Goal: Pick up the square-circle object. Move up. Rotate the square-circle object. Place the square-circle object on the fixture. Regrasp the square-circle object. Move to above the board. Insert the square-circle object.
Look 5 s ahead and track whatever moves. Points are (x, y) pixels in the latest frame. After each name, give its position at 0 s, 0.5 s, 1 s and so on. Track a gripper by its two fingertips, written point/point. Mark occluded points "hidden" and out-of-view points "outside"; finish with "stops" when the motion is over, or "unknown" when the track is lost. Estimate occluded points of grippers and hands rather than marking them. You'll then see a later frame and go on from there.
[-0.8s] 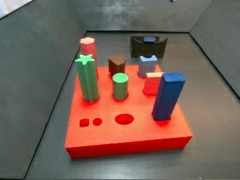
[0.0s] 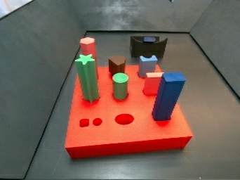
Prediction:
blue two-pronged square-circle piece: (149, 44) (149, 44) (149, 44) (149, 44) (149, 44) (149, 44) (149, 44) hidden (157, 21) (165, 5) hidden
gripper: (170, 2)/outside outside outside outside (164, 6)/(139, 4) (160, 24)/(137, 24) (158, 38)/(136, 38) (153, 42)/(143, 42) (161, 24)/(151, 24) (172, 2)/(161, 2) outside

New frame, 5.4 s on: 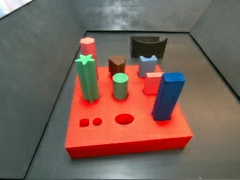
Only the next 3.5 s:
blue two-pronged square-circle piece: hidden hidden hidden hidden (99, 6) (92, 38) (86, 74) (86, 89)
gripper: outside outside outside outside outside (114, 39)/(84, 38) (98, 76)/(73, 78) (100, 97)/(78, 99)

